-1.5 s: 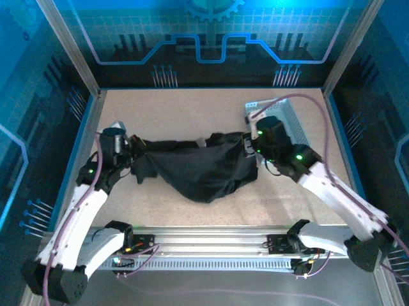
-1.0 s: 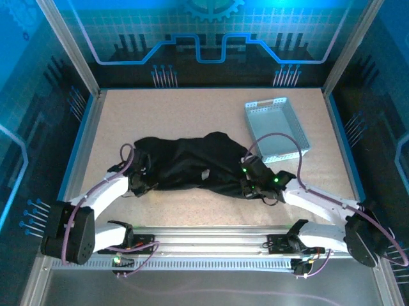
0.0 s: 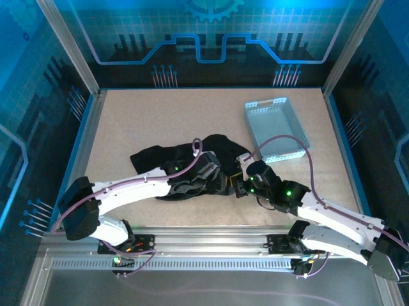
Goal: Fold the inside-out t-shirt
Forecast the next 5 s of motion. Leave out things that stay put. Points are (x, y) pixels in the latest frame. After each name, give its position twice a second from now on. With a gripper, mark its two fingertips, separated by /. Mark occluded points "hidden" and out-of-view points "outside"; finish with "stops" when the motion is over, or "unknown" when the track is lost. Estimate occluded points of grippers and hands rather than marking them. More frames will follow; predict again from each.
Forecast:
black t-shirt: (193, 166) (193, 166) (193, 166) (194, 167) (197, 168) (201, 170) (201, 169) (201, 169) (200, 168) (199, 166) (196, 143)
robot's left gripper: (207, 181)/(221, 181) (206, 183)/(214, 183) (198, 190)/(198, 190) (187, 162)/(188, 162) (159, 171)/(173, 168) (155, 181)/(165, 176) (163, 180)/(168, 177) (161, 172)/(161, 171) (158, 169)/(158, 169) (155, 166)/(155, 166) (126, 101)/(126, 101)
robot's right gripper: (233, 178)/(233, 178) (233, 177)/(233, 177) (234, 177)/(234, 177) (233, 173)/(233, 173) (247, 165)/(248, 165) (249, 181)/(250, 181) (249, 183)/(250, 183) (240, 182)/(252, 178) (237, 189)/(250, 181) (243, 189)/(247, 187) (251, 131)/(252, 131)

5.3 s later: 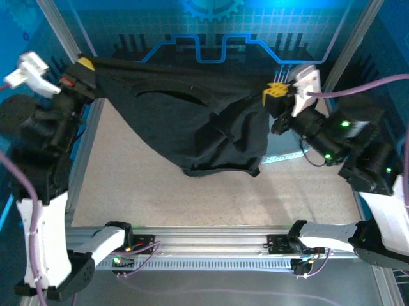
black t-shirt: (194, 112) (186, 131) (179, 127) (173, 139) (176, 151) (179, 160) (179, 160) (179, 160) (180, 156) (191, 147) (220, 154)
robot's left gripper: (85, 60)/(85, 60) (125, 53)/(126, 53) (80, 60)/(80, 60) (125, 77)/(125, 77) (118, 118)/(118, 117) (127, 130)/(128, 130) (125, 130)/(126, 130) (124, 130)/(125, 130) (121, 127)/(121, 126) (126, 113)/(127, 113) (175, 175)/(180, 174)
robot's right gripper: (267, 89)/(267, 88) (228, 101)/(229, 100) (252, 98)/(252, 98) (210, 130)/(210, 129) (223, 171)/(225, 170) (215, 198)/(223, 189) (202, 206)/(206, 194) (201, 196)/(203, 189) (206, 176)/(206, 176) (249, 141)/(250, 141) (271, 145)/(271, 145)

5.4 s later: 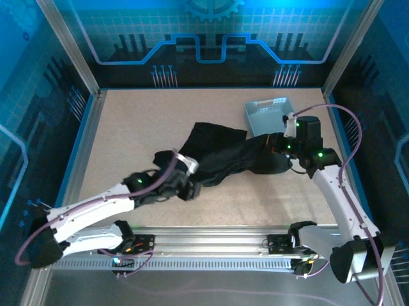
black t-shirt: (220, 154) (220, 153) (221, 152) (221, 152) (219, 144) (214, 125) (208, 121) (209, 121) (202, 103) (194, 99) (190, 106)
robot's left gripper: (186, 180)/(198, 186) (196, 178)/(203, 195) (194, 172)/(198, 190) (195, 171)/(199, 184) (199, 169)/(200, 170) (150, 105)/(150, 105) (93, 64)/(94, 65) (160, 52)/(161, 53) (126, 45)/(127, 45) (140, 56)/(141, 56) (100, 27)/(101, 27)
robot's right gripper: (270, 139)/(270, 139) (272, 136)/(272, 136) (271, 135)/(271, 135) (271, 135)/(271, 135) (273, 133)/(273, 134) (290, 99)/(291, 99) (326, 75)/(327, 75) (267, 67)/(267, 67) (278, 58)/(278, 58) (269, 63)/(269, 63) (285, 43)/(285, 43)

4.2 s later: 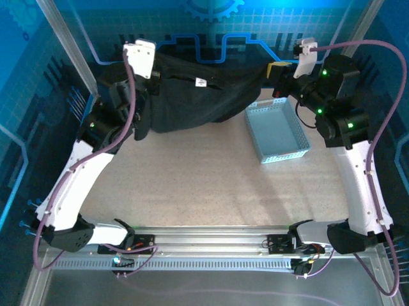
black t-shirt: (196, 94) (192, 101) (188, 109) (160, 100) (129, 99) (149, 146) (165, 163) (172, 163) (174, 167) (178, 172) (208, 170)
light blue plastic basket: (276, 129) (276, 129) (276, 129) (276, 129) (276, 129) (276, 129) (276, 129) (276, 129) (279, 129) (283, 129) (304, 126)
robot's left gripper: (145, 56)/(146, 56) (111, 44)/(112, 44) (114, 25)/(115, 25) (85, 24)/(86, 23) (11, 17)/(12, 17) (154, 120)/(155, 120) (227, 176)/(227, 176) (236, 179)/(237, 179) (236, 179)/(237, 179) (252, 194)/(253, 194) (281, 192)/(288, 197)
robot's right gripper: (271, 66)/(271, 66) (280, 53)/(281, 52) (271, 48)/(271, 48) (239, 53)/(239, 53) (180, 42)/(180, 41) (186, 86)/(186, 86) (215, 101)/(215, 101) (230, 113)/(230, 113) (228, 116)/(228, 116) (247, 134)/(247, 134) (268, 117)/(272, 118)

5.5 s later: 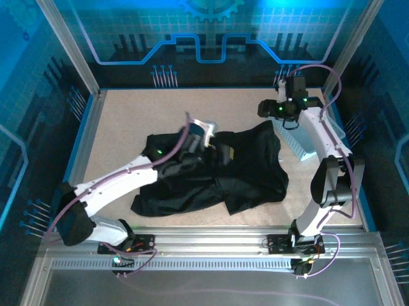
black t-shirt: (211, 170) (211, 170) (211, 170) (211, 169) (210, 169) (210, 170) (208, 174) (208, 181) stops
robot's left gripper: (210, 148)/(229, 152) (142, 131)/(160, 124) (143, 131)/(157, 128) (147, 136)/(155, 134) (151, 135)/(152, 135) (139, 126)/(139, 126) (130, 144)/(130, 143) (125, 157)/(125, 157) stops
robot's right gripper: (262, 112)/(278, 114) (257, 132)/(272, 136) (261, 133)/(276, 137) (262, 136)/(277, 141) (264, 139)/(273, 142) (274, 145)/(275, 145) (278, 174)/(278, 174) (273, 145)/(287, 150) (238, 140)/(248, 141) (241, 146)/(245, 146) (244, 139)/(244, 139)

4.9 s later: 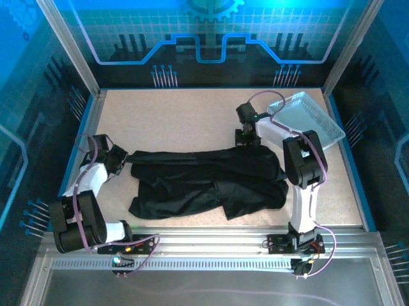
black t-shirt: (208, 182) (208, 181) (208, 180) (209, 180) (209, 179) (210, 179) (210, 179) (208, 172) (203, 156) stops
robot's left gripper: (125, 157)/(125, 157) (118, 139)/(119, 139) (118, 142)/(119, 141) (123, 165)/(123, 165) (122, 162)/(122, 162) (122, 161)/(122, 161) (121, 160)/(121, 159) (117, 137)/(117, 136) (124, 115)/(124, 115) (117, 109)/(124, 96) (128, 140)/(140, 127)
robot's right gripper: (243, 143)/(244, 143) (247, 102)/(247, 102) (244, 128)/(245, 128) (239, 175)/(251, 173) (252, 143)/(262, 144) (248, 148)/(258, 149) (253, 150)/(255, 151) (259, 116)/(260, 116) (253, 93)/(254, 93) (245, 71)/(258, 73) (245, 97)/(259, 97)

